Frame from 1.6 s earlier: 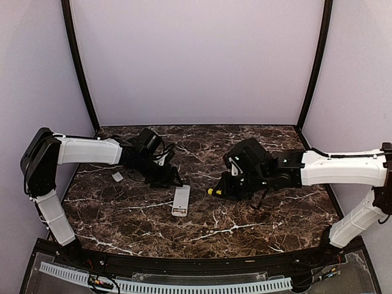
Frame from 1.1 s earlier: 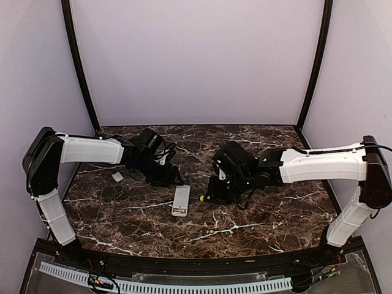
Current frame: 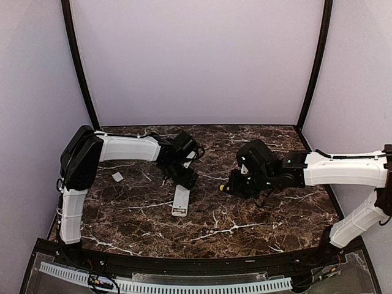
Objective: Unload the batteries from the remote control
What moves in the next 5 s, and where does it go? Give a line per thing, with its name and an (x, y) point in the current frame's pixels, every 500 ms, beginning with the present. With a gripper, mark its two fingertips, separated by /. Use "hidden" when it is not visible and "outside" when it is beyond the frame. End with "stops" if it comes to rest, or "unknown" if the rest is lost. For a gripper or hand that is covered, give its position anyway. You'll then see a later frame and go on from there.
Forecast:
robot's left gripper: (176, 176)/(193, 186) (173, 177)/(190, 187) (165, 182)/(183, 192) (159, 188)/(177, 197) (157, 190)/(176, 199) (157, 183)/(176, 190) (157, 184)/(175, 192) (160, 186)/(178, 194) (162, 194)/(179, 202) (163, 196)/(179, 203) (168, 189)/(184, 197)

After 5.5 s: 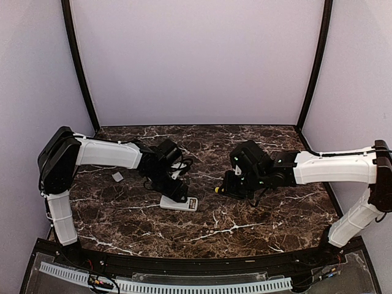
white remote control: (179, 203) (179, 203) (180, 203) (180, 203) (184, 214) (189, 221) (190, 224) stops
yellow-handled screwdriver: (221, 190) (220, 190) (220, 190) (215, 195) (219, 199) (221, 207) (221, 215) (221, 216) (218, 220) stops
robot's left gripper: (171, 194)/(186, 201) (171, 197)/(186, 204) (170, 198)/(184, 209) (171, 199)/(182, 210) (177, 208)/(185, 218) (185, 217)/(190, 228) (185, 219)/(189, 232) (184, 217)/(189, 233) (184, 219)/(188, 233) (183, 216)/(189, 232) (170, 191)/(186, 198)
robot's right gripper: (220, 191)/(223, 192) (219, 191)/(223, 192) (219, 191)/(223, 193) (214, 196)/(217, 197) (219, 200)/(223, 201) (224, 208)/(227, 210) (221, 218)/(224, 217) (222, 219)/(225, 217) (220, 224)/(223, 222) (219, 223)/(222, 220) (221, 216)/(224, 213)

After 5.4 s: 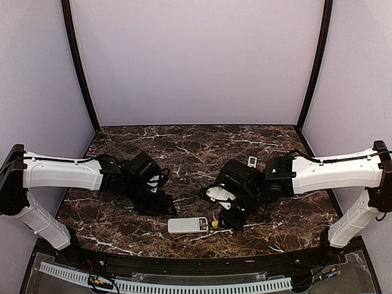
white remote control: (188, 225) (188, 225) (188, 225) (188, 225) (186, 225) (184, 222) (182, 219) (184, 219) (186, 220) stops
yellow-handled screwdriver: (217, 224) (217, 223) (217, 222) (217, 222) (215, 222) (213, 223) (211, 222) (209, 213) (214, 211) (217, 220) (217, 227)
robot's left gripper: (159, 214)/(176, 213) (162, 223)/(175, 223) (170, 221)/(180, 221) (176, 218)/(184, 219) (170, 210)/(184, 212) (159, 220)/(174, 219) (163, 218)/(171, 216) (169, 210)/(174, 210) (174, 207)/(178, 207) (178, 204)/(185, 205) (176, 206)/(185, 210)
robot's right gripper: (220, 225)/(222, 222) (219, 222)/(221, 219) (221, 224)/(222, 221) (220, 224)/(221, 220) (218, 225)/(219, 221) (213, 226)/(215, 222) (211, 225)/(213, 222) (204, 212)/(206, 209) (216, 214)/(219, 211) (222, 227)/(224, 224) (219, 230)/(221, 227)

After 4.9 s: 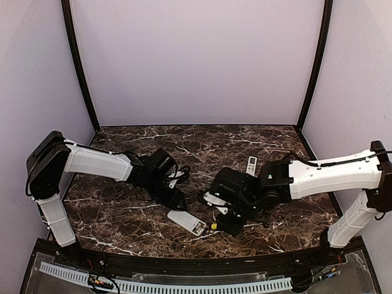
yellow-handled screwdriver: (217, 226) (216, 227) (215, 228) (214, 228) (215, 230) (219, 218) (225, 202) (218, 188) (213, 189) (213, 186) (213, 181)
robot's left gripper: (177, 206)/(186, 209) (173, 209)/(182, 213) (174, 211)/(182, 214) (175, 211)/(181, 214) (176, 210)/(181, 212) (178, 211)/(183, 213) (169, 192)/(182, 199) (184, 175)/(191, 194) (189, 185)/(192, 194) (192, 198)/(193, 199) (194, 201)/(194, 202)
robot's right gripper: (219, 229)/(221, 226) (218, 230)/(220, 227) (218, 230)/(220, 227) (216, 230)/(218, 227) (217, 232)/(220, 229) (208, 212)/(212, 209) (225, 206)/(228, 204) (219, 190)/(221, 190) (215, 191)/(217, 192) (212, 184)/(220, 187) (217, 177)/(221, 178)

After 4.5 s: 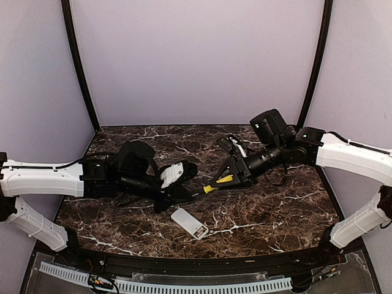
yellow-handled screwdriver: (213, 186) (213, 182) (215, 182) (216, 184) (218, 196) (217, 205) (215, 207) (214, 209) (212, 210) stops
robot's left gripper: (192, 197)/(193, 199) (194, 201)/(194, 202) (193, 203)/(193, 203) (195, 202)/(193, 204) (172, 211)/(184, 210) (170, 225)/(182, 223) (172, 225)/(184, 223) (173, 225)/(183, 223) (173, 225)/(183, 223) (175, 224)/(185, 223) (180, 223)/(187, 222)
robot's right gripper: (212, 185)/(219, 188) (217, 177)/(221, 178) (217, 176)/(218, 177) (217, 176)/(217, 176) (218, 198)/(220, 197) (216, 201)/(218, 200) (212, 205)/(214, 204) (211, 205)/(214, 203) (210, 205)/(213, 204) stops

